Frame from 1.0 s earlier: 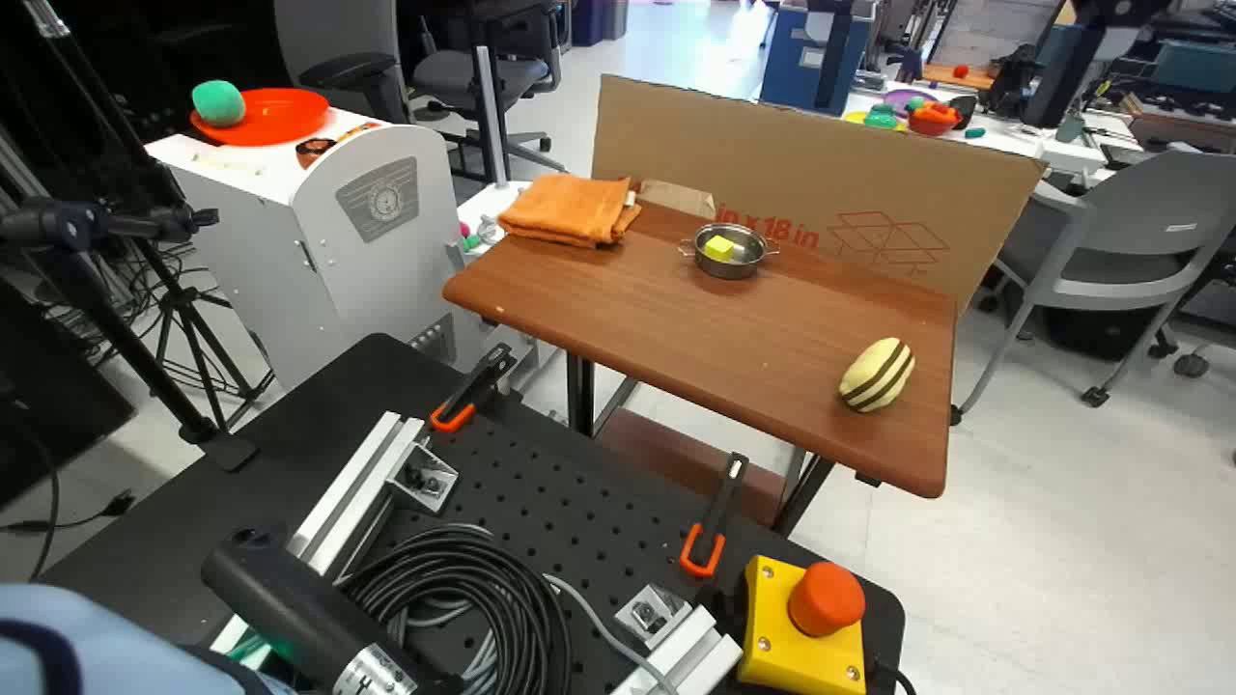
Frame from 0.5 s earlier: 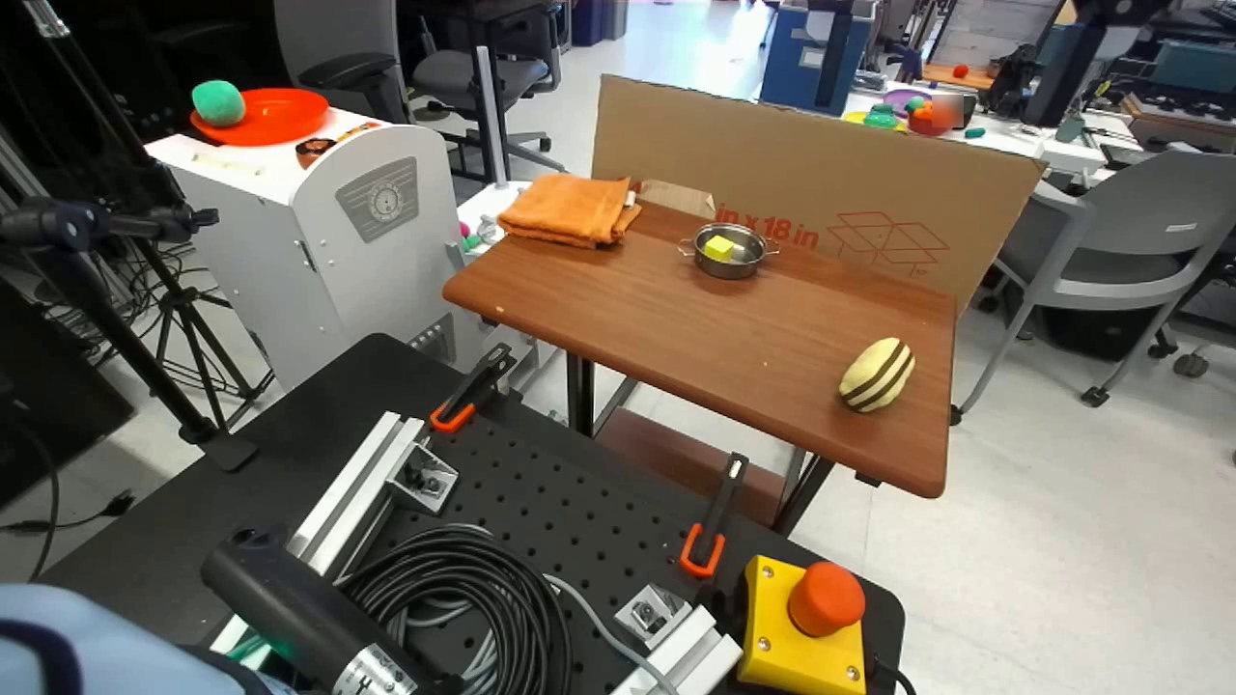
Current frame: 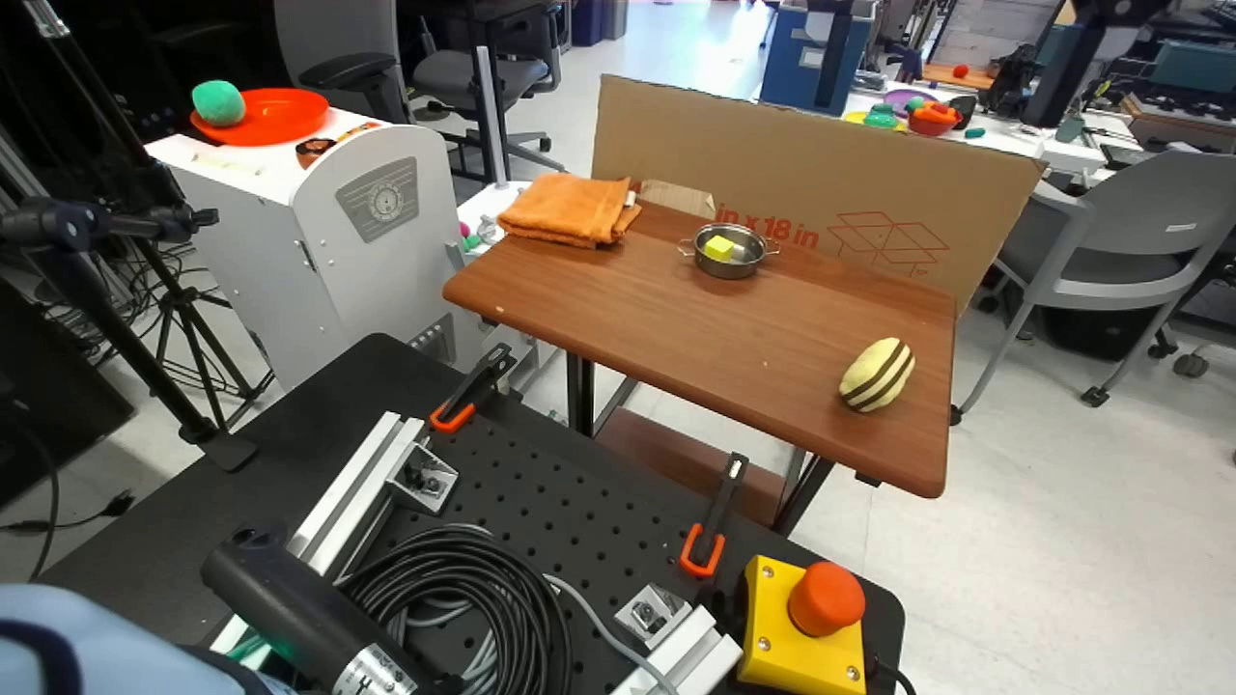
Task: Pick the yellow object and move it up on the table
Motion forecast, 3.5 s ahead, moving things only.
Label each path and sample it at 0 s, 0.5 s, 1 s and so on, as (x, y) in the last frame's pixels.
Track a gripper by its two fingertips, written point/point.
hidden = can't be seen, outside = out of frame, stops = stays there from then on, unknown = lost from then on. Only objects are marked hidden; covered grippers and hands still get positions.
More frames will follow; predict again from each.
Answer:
yellow plush with dark stripes: (877, 375) (877, 375) (877, 375) (877, 375) (877, 375) (880, 362) (894, 279) (865, 276)
robot gripper: (821, 106)/(1029, 126) (842, 181)/(1026, 207) (900, 293)/(1041, 338) (879, 322)/(984, 361) (858, 351)/(927, 385) (871, 343)/(902, 361) (894, 260)/(917, 272) (862, 258)/(886, 270)

